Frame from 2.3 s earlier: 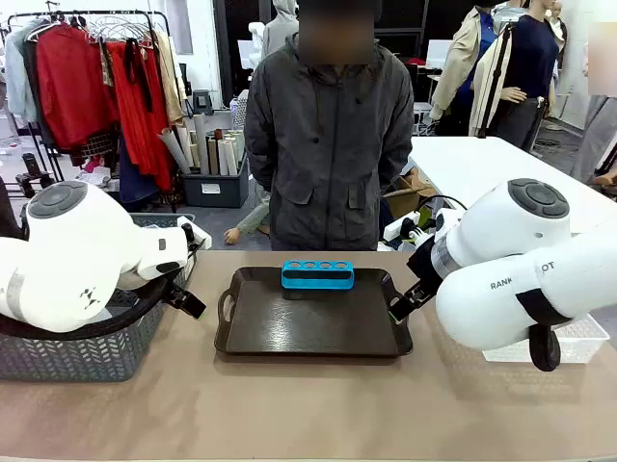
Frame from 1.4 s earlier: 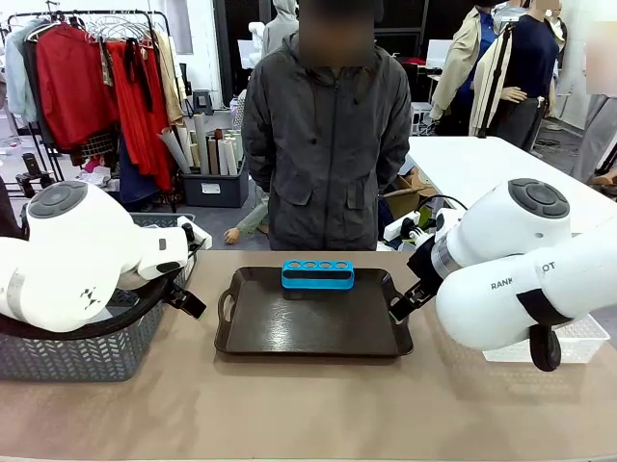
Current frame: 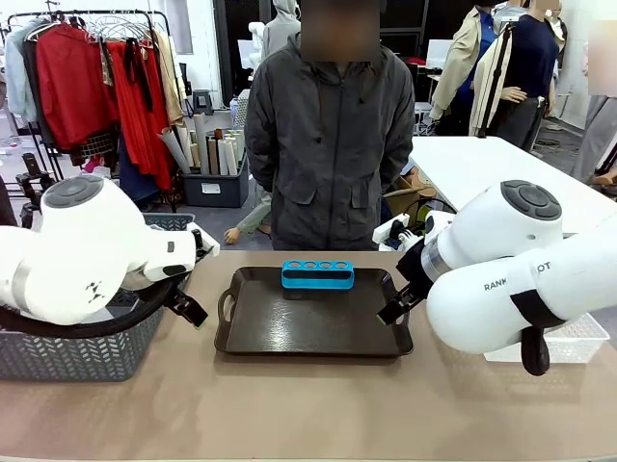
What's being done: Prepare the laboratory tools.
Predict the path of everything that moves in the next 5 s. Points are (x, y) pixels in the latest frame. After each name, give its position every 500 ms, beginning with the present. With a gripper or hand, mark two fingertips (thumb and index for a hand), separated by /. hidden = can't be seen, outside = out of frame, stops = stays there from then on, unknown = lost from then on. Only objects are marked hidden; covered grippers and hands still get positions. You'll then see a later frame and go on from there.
hand on the left: outside outside outside (268, 266)/(263, 277) (272, 266)/(267, 277) (280, 264)/(275, 275) (286, 263)/(281, 274) stops
hand on the right: outside outside outside (383, 266)/(387, 277) (384, 266)/(388, 277) (395, 264)/(400, 275) (416, 258)/(422, 269) (417, 249)/(421, 260) (393, 248)/(403, 258) (451, 259)/(462, 266) (500, 273)/(513, 279)
robot's left gripper: (202, 325)/(173, 302) (233, 305)/(207, 283) (242, 262)/(221, 242) (241, 226)/(220, 206) (243, 216)/(222, 197) (244, 217)/(222, 197) (244, 215)/(222, 196) (245, 201)/(227, 187) (244, 203)/(226, 189) (244, 203)/(226, 189) (206, 218)/(185, 201)
robot's right gripper: (409, 298)/(379, 321) (403, 293)/(378, 317) (443, 256)/(422, 281) (475, 213)/(452, 238) (479, 191)/(456, 213) (479, 196)/(456, 219) (474, 194)/(453, 216) (467, 180)/(453, 198) stops

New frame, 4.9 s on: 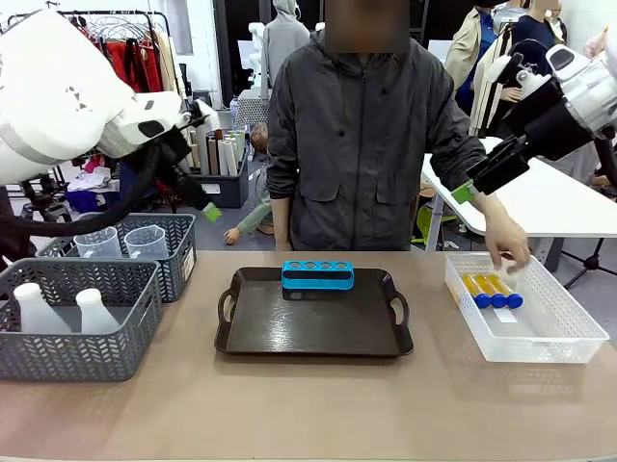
clear plastic measuring cup: (148, 251) (148, 251) (148, 251) (148, 252) (148, 253) (148, 252) (152, 248) (157, 234) (163, 217) (191, 151) (230, 125)
yellow test tube with blue cap: (505, 291) (506, 291) (521, 270) (461, 219) (385, 164) (347, 139) (335, 108) (338, 60) (344, 8) (348, 8) (354, 15)
hand on the right: (497, 268)/(510, 272) (509, 295)/(524, 304) (519, 272)/(538, 278) (455, 215)/(470, 213) (375, 153)/(387, 146) (334, 127)/(350, 115) (328, 92)/(337, 76) (337, 47)/(344, 37) (349, 0)/(355, 0) (353, 0)/(359, 0) (355, 0)/(362, 0)
robot's left gripper: (223, 215)/(203, 199) (150, 218)/(123, 200) (146, 218)/(117, 201) (150, 235)/(119, 221) (158, 250)/(125, 241) (157, 264)/(124, 256) (157, 263)/(137, 258) (145, 257)/(140, 256) (149, 227)/(145, 225) (171, 156)/(166, 153) (205, 129)/(201, 125)

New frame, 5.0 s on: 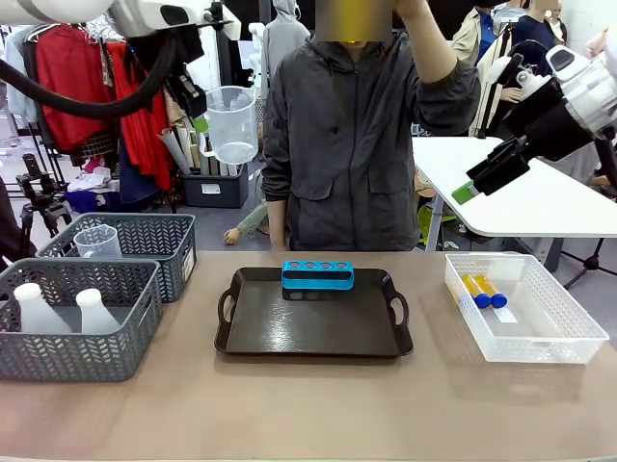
clear plastic measuring cup: (230, 125) (273, 158) (291, 180) (292, 180) (293, 180) (295, 182) (314, 193) (344, 228) (355, 267) (362, 294) (362, 305)
yellow test tube with blue cap: (354, 15) (359, 58) (357, 156) (347, 229) (343, 255) (342, 265) stops
yellow test tube with blue cap: (491, 291) (491, 291) (491, 291) (491, 291) (491, 291) (491, 291) (491, 291) (491, 291) (491, 291) (491, 291) (498, 258)
hand on the left: (284, 265)/(280, 276) (287, 262)/(282, 273) (289, 259)/(284, 271) (290, 257)/(285, 268) (292, 254)/(288, 266) (297, 252)/(293, 264) (303, 252)/(299, 264) (303, 254)/(300, 265) (300, 252)/(297, 263) stops
hand on the right: (355, 0)/(362, 0) (354, 39)/(364, 28) (347, 142)/(361, 130) (339, 216)/(352, 209) (335, 243)/(349, 237) (360, 241)/(377, 243) (408, 234)/(423, 246) (421, 252)/(428, 261) (464, 248)/(478, 253) (487, 283)/(504, 293) (494, 260)/(515, 261)
robot's left gripper: (205, 129)/(201, 125) (243, 157)/(241, 153) (264, 182)/(262, 179) (264, 179)/(262, 176) (265, 180)/(263, 177) (265, 180)/(263, 177) (283, 186)/(281, 183) (316, 222)/(315, 219) (332, 262)/(331, 258) (337, 287)/(336, 283) (336, 300)/(335, 295)

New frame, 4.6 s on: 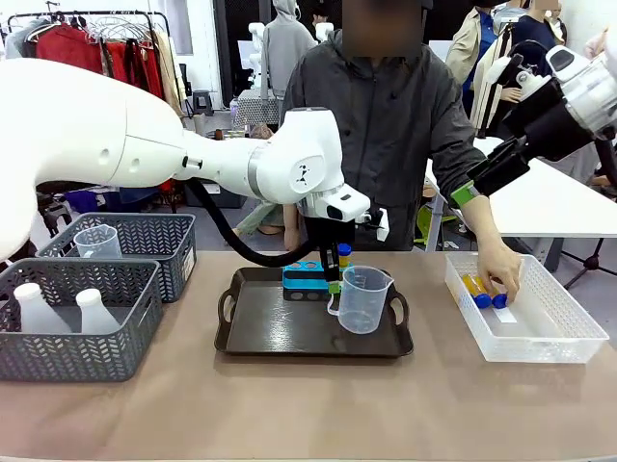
yellow test tube with blue cap: (491, 291) (500, 250) (416, 174) (378, 116) (350, 59) (361, 13) (359, 17) (348, 52) (331, 159) (323, 233) (325, 253)
hand on the left: (299, 249)/(295, 261) (299, 250)/(295, 262) (298, 252)/(294, 264) (295, 254)/(290, 266) (291, 257)/(287, 268) (288, 259)/(283, 271) (285, 261)/(280, 273) (286, 261)/(281, 272) (288, 256)/(283, 268) (290, 252)/(286, 263) (292, 249)/(288, 260)
hand on the right: (490, 293)/(508, 303) (496, 252)/(517, 250) (409, 160)/(424, 159) (373, 101)/(383, 102) (348, 43)/(354, 45) (362, 0)/(369, 0) (360, 0)/(367, 0) (348, 30)/(351, 33) (327, 140)/(330, 138) (317, 217)/(320, 217) (320, 233)/(320, 239)
robot's left gripper: (336, 292)/(336, 288) (336, 300)/(336, 295) (334, 292)/(332, 274) (328, 279)/(326, 254) (326, 276)/(323, 251) (326, 276)/(324, 251) (308, 221)/(302, 199) (255, 190)/(248, 167) (210, 181)/(198, 157) (215, 185)/(204, 162) (162, 175)/(144, 152)

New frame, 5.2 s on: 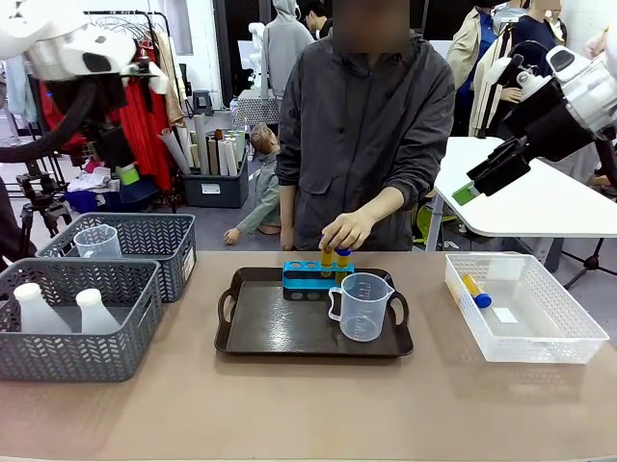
white conical flask: (41, 319) (41, 319) (41, 319) (41, 319) (41, 319) (41, 319) (41, 319) (41, 319) (41, 319) (37, 305) (28, 266)
yellow test tube with blue cap: (476, 291) (476, 291) (476, 291) (476, 291) (476, 291) (482, 286) (496, 275) (501, 270) (499, 262) (462, 215) (386, 150)
hand on the left: (293, 247)/(289, 259) (300, 250)/(296, 261) (303, 255)/(299, 267) (302, 259)/(298, 270) (298, 254)/(294, 266) (294, 252)/(290, 264) (290, 253)/(286, 264) (287, 255)/(283, 266) stops
hand on the right: (322, 237)/(322, 244) (359, 241)/(363, 247) (413, 244)/(419, 251) (413, 256)/(418, 265) (438, 262)/(452, 268) (478, 282)/(499, 292) (486, 274)/(512, 283) (490, 268)/(516, 277) (489, 257)/(514, 267) (454, 206)/(479, 211) (381, 137)/(391, 131)
robot's left gripper: (129, 181)/(107, 160) (63, 226)/(28, 210) (56, 255)/(12, 248) (56, 256)/(13, 248) (51, 276)/(7, 269) (40, 287)/outside (43, 297)/outside (46, 299)/(7, 294) (39, 301)/(19, 299) (40, 297)/(20, 295) (22, 247)/(0, 243)

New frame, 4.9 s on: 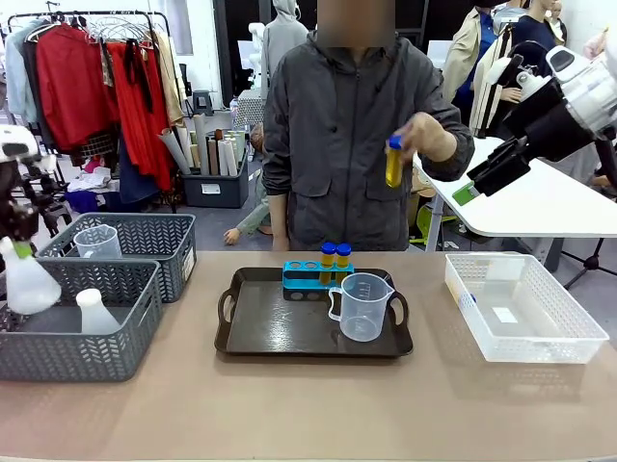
white conical flask: (28, 279) (26, 212) (41, 166) (70, 159) (99, 152) (140, 154) (206, 188) (235, 209) (243, 214) stops
yellow test tube with blue cap: (394, 162) (354, 101) (349, 38) (350, 26) (351, 15) (352, 10) (340, 68) (319, 163) (310, 226) (310, 257) (310, 264)
hand on the right: (388, 147)/(401, 145) (356, 94)/(353, 72) (346, 23)/(347, 6) (349, 15)/(352, 4) (352, 7)/(356, 2) (353, 0)/(358, 0) (335, 40)/(340, 53) (316, 148)/(317, 144) (308, 215)/(308, 210) (305, 234)/(312, 239) (365, 243)/(375, 250)
robot's left gripper: (27, 261)/(6, 258) (19, 189)/outside (34, 135)/(12, 126) (69, 113)/(50, 104) (66, 117)/(47, 108) (138, 125)/(123, 115) (206, 162)/(193, 155) (242, 189)/(230, 182) stops

